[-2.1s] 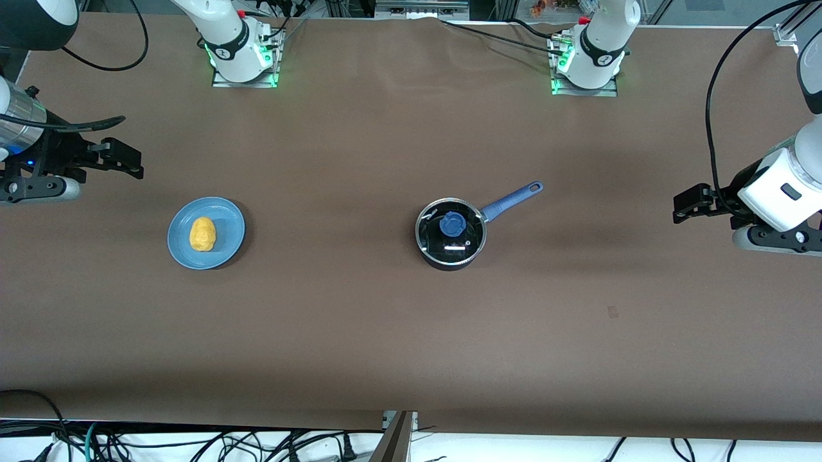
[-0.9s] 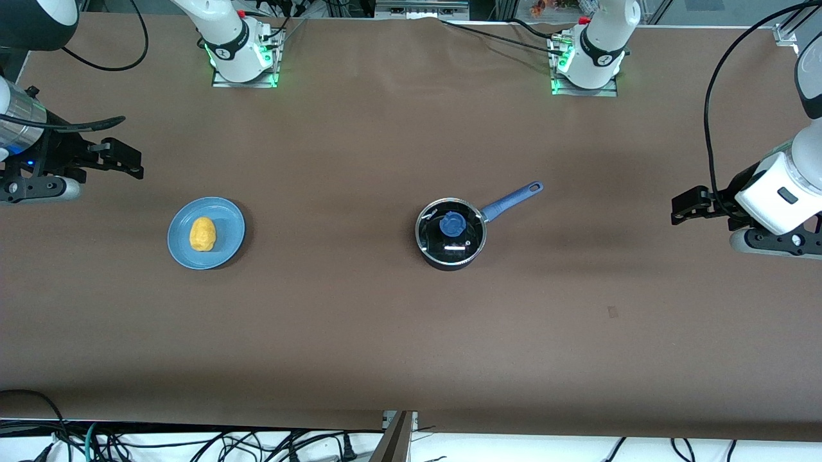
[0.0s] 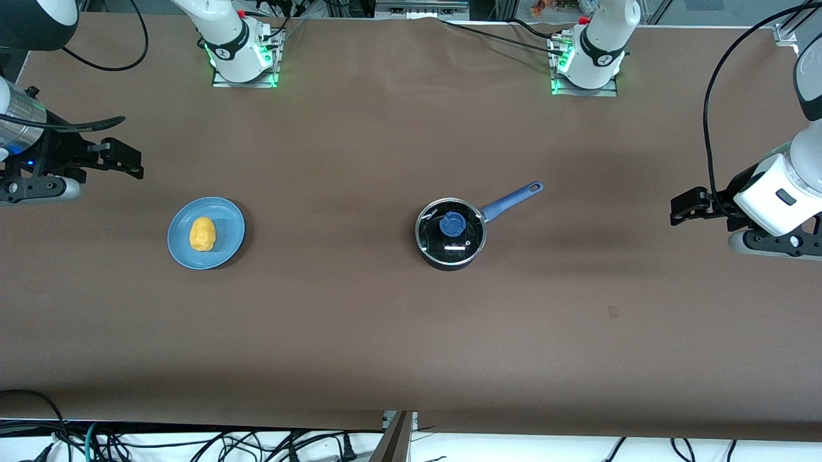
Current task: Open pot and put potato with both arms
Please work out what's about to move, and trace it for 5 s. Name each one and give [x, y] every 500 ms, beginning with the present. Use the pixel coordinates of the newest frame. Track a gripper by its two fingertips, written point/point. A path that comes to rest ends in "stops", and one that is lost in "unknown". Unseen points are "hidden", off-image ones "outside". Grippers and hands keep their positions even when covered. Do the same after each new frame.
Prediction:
robot's left gripper: [674, 220]/[726, 225] [671, 220]/[723, 225] [661, 219]/[713, 225] [606, 219]/[656, 218] [539, 230]/[584, 221] [483, 243]/[522, 229] [449, 239]/[485, 225] [440, 238]/[474, 224] [434, 234]/[467, 220] stops
robot's right gripper: [87, 178]/[139, 174] [87, 178]/[138, 174] [86, 178]/[138, 174] [86, 178]/[138, 174] [98, 187]/[148, 183] [109, 206]/[156, 204] [142, 238]/[182, 235] [172, 238]/[208, 234] [182, 234]/[216, 230] [185, 235]/[218, 232] [193, 235]/[214, 233]

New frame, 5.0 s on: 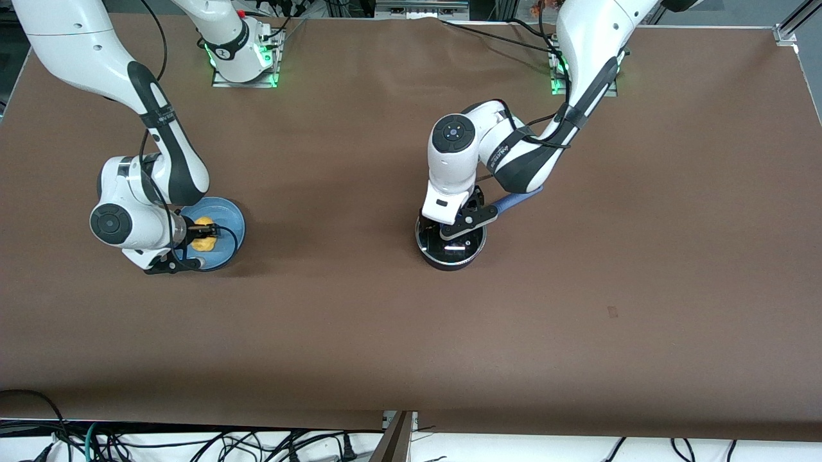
yellow potato: [202, 234] [200, 234] [186, 239] [215, 237] [243, 236] [277, 233] [335, 224] [393, 215] [442, 209] [440, 215] [439, 222]
glass lid with blue knob: [451, 231] [451, 231] [452, 231] [467, 236] [481, 240] [499, 245] [537, 250] [574, 255] [605, 259] stops
robot's left gripper: [434, 228]/[466, 214] [436, 227]/[463, 215] [438, 227]/[460, 218] [442, 227]/[459, 220] [451, 234]/[466, 227] [490, 238]/[507, 231] [559, 250]/[578, 245] [588, 256]/[606, 252] [598, 252]/[615, 250] stops
robot's right gripper: [193, 235]/[214, 233] [191, 237]/[212, 235] [175, 240]/[198, 238] [183, 246]/[207, 242] [211, 245]/[234, 243] [272, 231]/[295, 233] [355, 223]/[376, 231] [418, 206]/[436, 217] [438, 202]/[454, 213] [441, 206]/[457, 216] [435, 219]/[451, 230]

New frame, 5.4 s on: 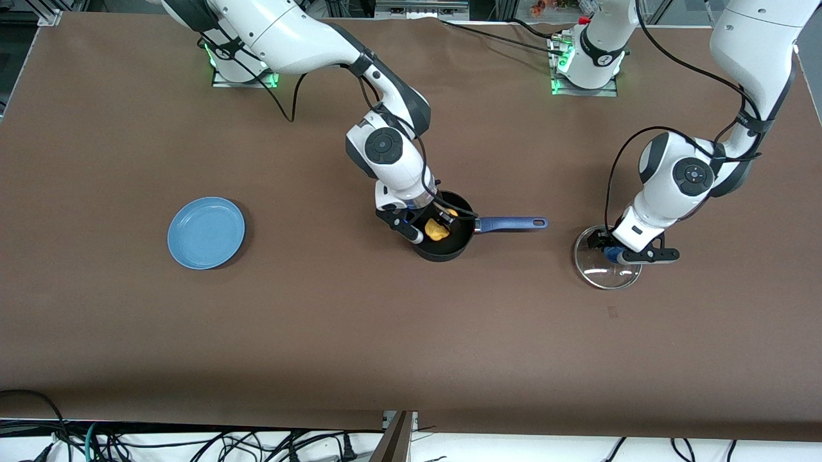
robot's left gripper: [600, 251]/[616, 250] [605, 251]/[625, 250] [604, 253]/[637, 252] [629, 258]/[666, 256] [655, 253]/[698, 245] [710, 233]/[758, 223] [735, 223]/[783, 213] [717, 213]/[768, 205] [702, 194]/[752, 186] [689, 182]/[737, 174] [689, 183]/[737, 175]
robot's right gripper: [433, 218]/[452, 230] [411, 218]/[441, 235] [323, 235]/[363, 241] [209, 250]/[255, 242] [133, 212]/[187, 206] [84, 180]/[140, 176] stops

